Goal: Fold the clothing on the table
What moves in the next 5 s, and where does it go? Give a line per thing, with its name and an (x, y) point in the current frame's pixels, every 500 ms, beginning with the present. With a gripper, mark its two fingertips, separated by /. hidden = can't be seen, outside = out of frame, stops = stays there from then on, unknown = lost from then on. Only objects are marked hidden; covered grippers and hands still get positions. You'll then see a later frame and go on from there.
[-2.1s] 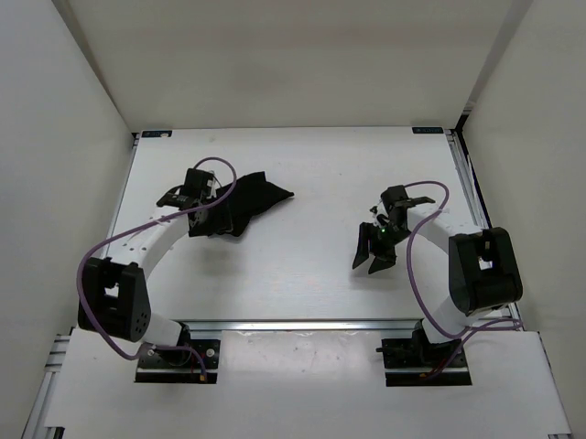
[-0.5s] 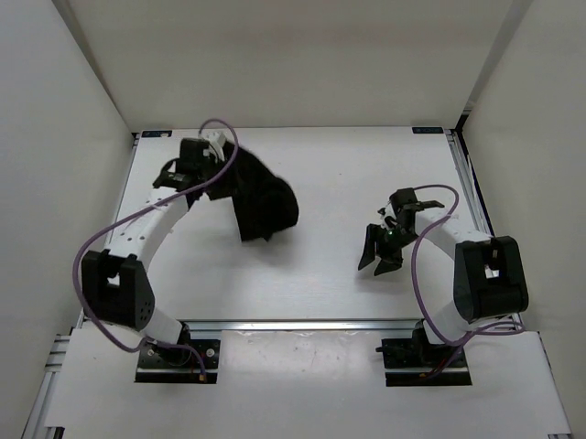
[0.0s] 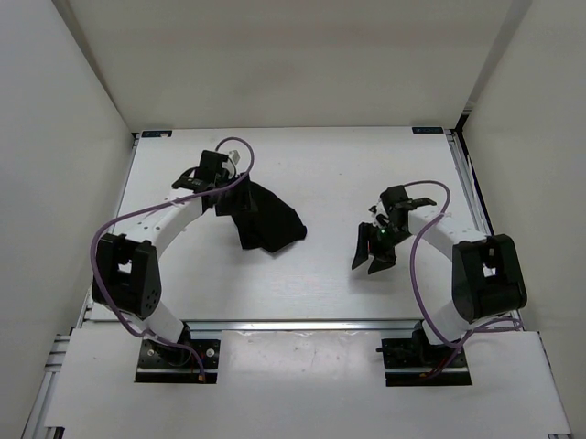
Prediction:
black cloth garment: (265, 218) (265, 218) (274, 224) (285, 232) (287, 234) (287, 234) (287, 234) (296, 233) (315, 231) (320, 233) (321, 233)
robot's left gripper: (239, 212)/(257, 209) (247, 221)/(263, 216) (264, 230)/(264, 230) (283, 241)/(283, 241) (283, 243)/(283, 243) (280, 243)/(280, 243) (278, 241)/(278, 241) (273, 223)/(292, 217) (291, 246)/(298, 243) (288, 252)/(303, 246) (292, 252)/(299, 249)
robot's right gripper: (353, 267)/(368, 271) (350, 257)/(365, 262) (340, 245)/(353, 251) (314, 231)/(320, 239) (306, 249)/(310, 258) (304, 252)/(309, 260) (303, 257)/(303, 257) (335, 230)/(335, 230) (358, 251)/(358, 251) stops

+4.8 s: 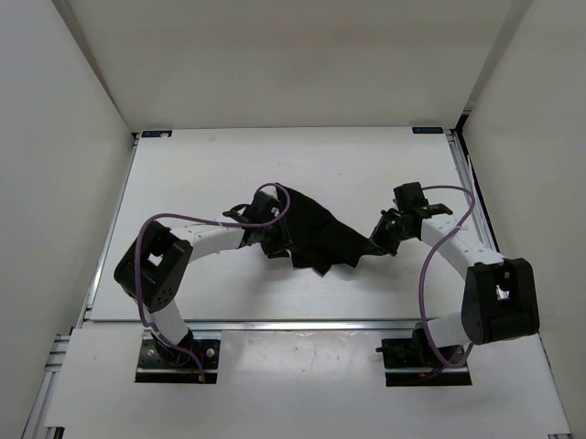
black cloth garment: (320, 233) (322, 234) (323, 234) (318, 232) (316, 238) (316, 238) (316, 238) (316, 237) (315, 236) (311, 239) (309, 238)
robot's left gripper: (289, 254)/(298, 250) (296, 250)/(304, 246) (303, 254)/(303, 254) (273, 217)/(273, 217) (257, 248)/(267, 242) (271, 255)/(280, 249) (281, 260)/(288, 255) (285, 252)/(285, 252) (280, 256)/(280, 256) (275, 259)/(275, 259) (270, 256)/(270, 256)
robot's right gripper: (360, 252)/(360, 252) (364, 252)/(364, 252) (366, 253)/(366, 253) (376, 259)/(376, 259) (370, 269)/(370, 269) (369, 266)/(369, 266) (369, 264)/(369, 264) (372, 263)/(373, 264) (361, 273)/(367, 278) (353, 283)/(354, 284) (377, 275)/(377, 275)

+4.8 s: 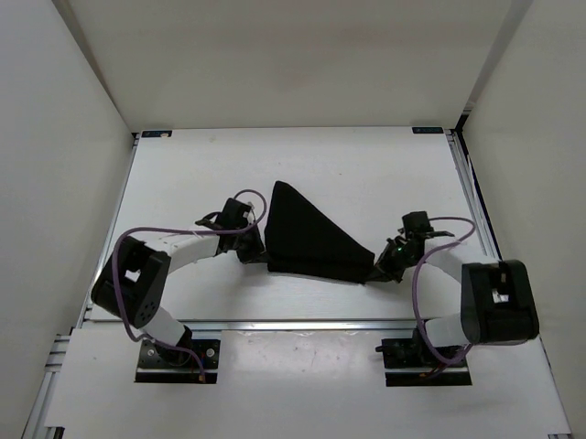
black cloth garment: (309, 241) (310, 234) (324, 181) (304, 219) (317, 261) (328, 236) (331, 226) (330, 241) (330, 250) (330, 258) (329, 262)
robot's left gripper: (270, 259)/(270, 259) (274, 246)/(274, 246) (281, 153)/(281, 153) (265, 200)/(265, 200) (271, 217)/(271, 217) (296, 193)/(296, 193) (296, 192)/(296, 192) (290, 224)/(290, 224) (285, 267)/(285, 267) (280, 271)/(280, 271) (280, 272)/(281, 271)
robot's right gripper: (365, 278)/(365, 278) (370, 261)/(370, 261) (373, 169)/(373, 169) (367, 233)/(367, 233) (375, 227)/(375, 227) (372, 197)/(372, 197) (374, 195)/(374, 195) (370, 249)/(370, 249) (379, 262)/(379, 262) (379, 273)/(379, 273) (381, 293)/(383, 295)

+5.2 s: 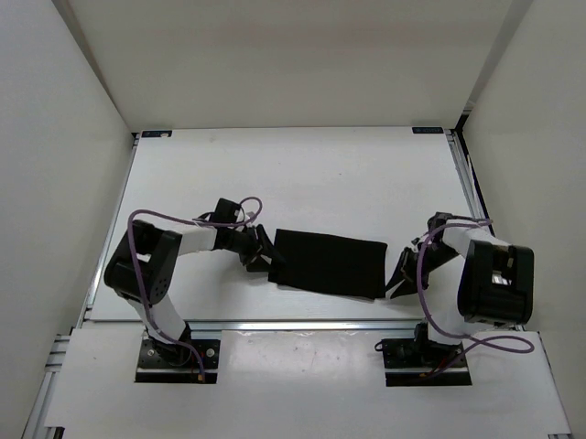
black cloth garment: (329, 263) (329, 263) (329, 263) (328, 263) (326, 264) (332, 264) (337, 259) (328, 252) (317, 253) (312, 259) (309, 258)
robot's left gripper: (274, 269)/(283, 260) (286, 238)/(286, 238) (283, 239)/(283, 239) (271, 253)/(271, 253) (272, 252)/(272, 252) (278, 253)/(278, 253) (289, 257)/(289, 257) (290, 258)/(290, 258) (289, 258)/(289, 258) (287, 256)/(287, 256) (285, 255)/(285, 255)
robot's right gripper: (385, 292)/(391, 296) (372, 261)/(384, 269) (379, 257)/(393, 264) (374, 266)/(387, 274) (369, 276)/(374, 280) (373, 279)/(373, 279) (386, 252)/(386, 252) (345, 233)/(345, 233) (314, 239)/(314, 239) (308, 254)/(308, 254) (286, 247)/(296, 248)

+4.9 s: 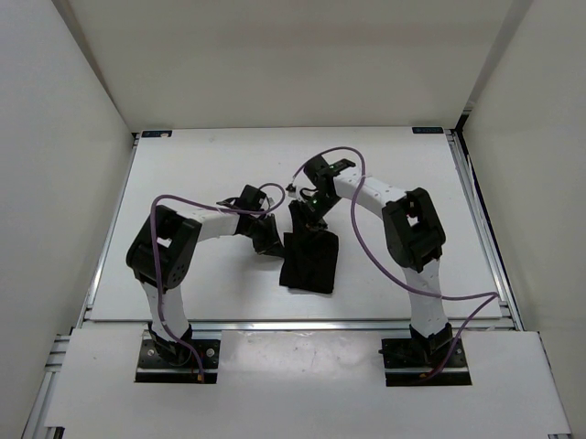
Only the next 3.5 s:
black cloth garment: (309, 258) (309, 258) (308, 259) (308, 261) (308, 261) (308, 261) (305, 257) (299, 227)
robot's left gripper: (286, 255)/(286, 255) (270, 241)/(270, 241) (290, 247)/(290, 247) (280, 273)/(280, 273) (245, 255)/(256, 253) (236, 267)/(236, 267) (235, 272)/(235, 272) (235, 274)/(235, 274)
robot's right gripper: (292, 249)/(297, 250) (306, 233)/(306, 233) (325, 246)/(325, 246) (323, 262)/(323, 262) (342, 244)/(345, 245) (344, 264)/(344, 264) (314, 270)/(314, 270) (307, 228)/(307, 228)

